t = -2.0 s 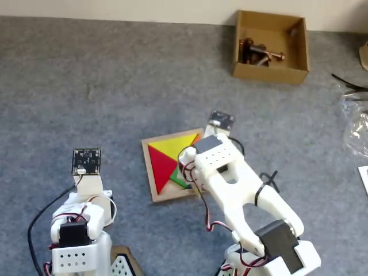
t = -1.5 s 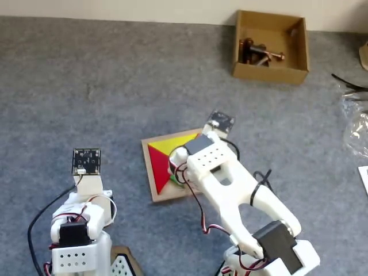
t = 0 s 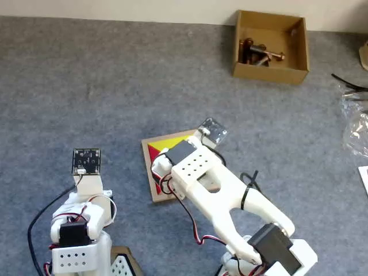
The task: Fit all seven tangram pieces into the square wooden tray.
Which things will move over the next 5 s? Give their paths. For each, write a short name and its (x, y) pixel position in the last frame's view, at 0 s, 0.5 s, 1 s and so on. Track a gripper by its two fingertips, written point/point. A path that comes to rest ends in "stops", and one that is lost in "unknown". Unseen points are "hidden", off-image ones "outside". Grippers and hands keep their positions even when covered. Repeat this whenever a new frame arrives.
right gripper: (179, 181)/(189, 189) (178, 182)/(187, 189) (176, 182)/(186, 190) (178, 182)/(189, 187) (180, 182)/(192, 184) (183, 181)/(196, 180) (192, 181)/(204, 177) (202, 180)/(213, 175) (205, 183)/(215, 175) (210, 178)/(218, 168) (223, 175)/(226, 164)

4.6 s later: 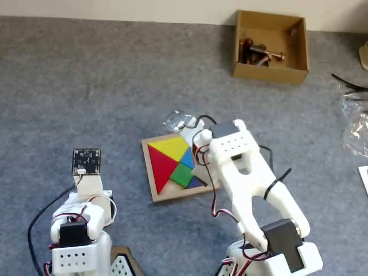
right gripper: (212, 177)/(219, 167) (225, 175)/(228, 163) (231, 175)/(230, 162) (226, 177)/(223, 165) (213, 181)/(210, 169) (212, 180)/(210, 168) (219, 174)/(223, 165) (228, 167)/(237, 162) (246, 159)/(259, 159) (252, 158)/(265, 158) (254, 148)/(267, 148)

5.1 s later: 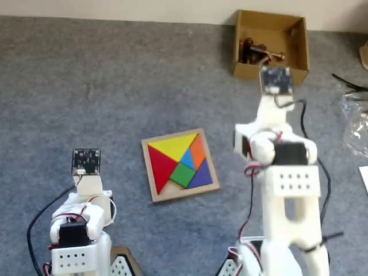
tan wooden triangle piece: hidden (254, 158) (252, 167) (251, 174) (253, 174) (255, 174) (254, 177) (253, 181) stops
right gripper: (255, 146)/(268, 146) (251, 160)/(264, 159) (248, 168)/(262, 168) (247, 175)/(260, 175) (249, 175)/(261, 176) (250, 174)/(263, 177) (249, 177)/(262, 179) (248, 180)/(264, 182) (247, 184)/(267, 182) (249, 185)/(269, 179) (253, 178)/(273, 172)

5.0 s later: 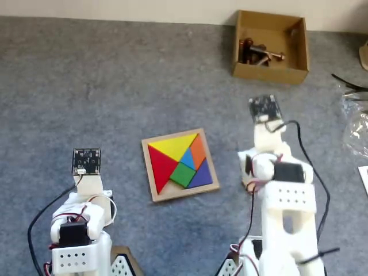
right gripper: (253, 178)/(273, 172) (254, 172)/(273, 167) (257, 175)/(276, 170) (261, 181)/(270, 169) (265, 186)/(265, 168) (268, 190)/(261, 170) (269, 193)/(259, 173) (265, 193)/(258, 173) (260, 192)/(258, 171) (255, 189)/(258, 169) (252, 183)/(259, 165)

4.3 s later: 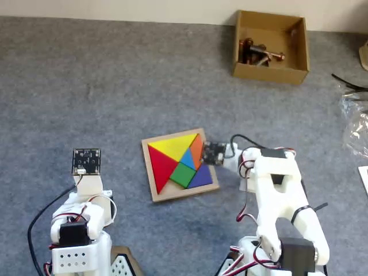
right gripper: (256, 191)/(258, 170) (253, 186)/(259, 166) (249, 180)/(259, 162) (248, 175)/(259, 159) (254, 178)/(256, 158) (266, 179)/(261, 159) (268, 179)/(260, 160) (260, 188)/(252, 170) (260, 188)/(252, 171) (264, 187)/(254, 173) (267, 187)/(256, 176)

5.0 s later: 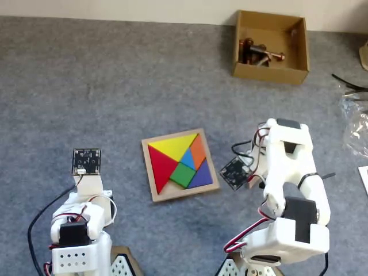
right gripper: (267, 187)/(256, 176) (267, 187)/(256, 176) (266, 188)/(257, 176) (259, 188)/(252, 174) (253, 187)/(249, 172) (240, 185)/(248, 172) (239, 182)/(251, 175) (241, 179)/(256, 179) (245, 178)/(261, 183) (251, 178)/(266, 188) (255, 180)/(269, 191)

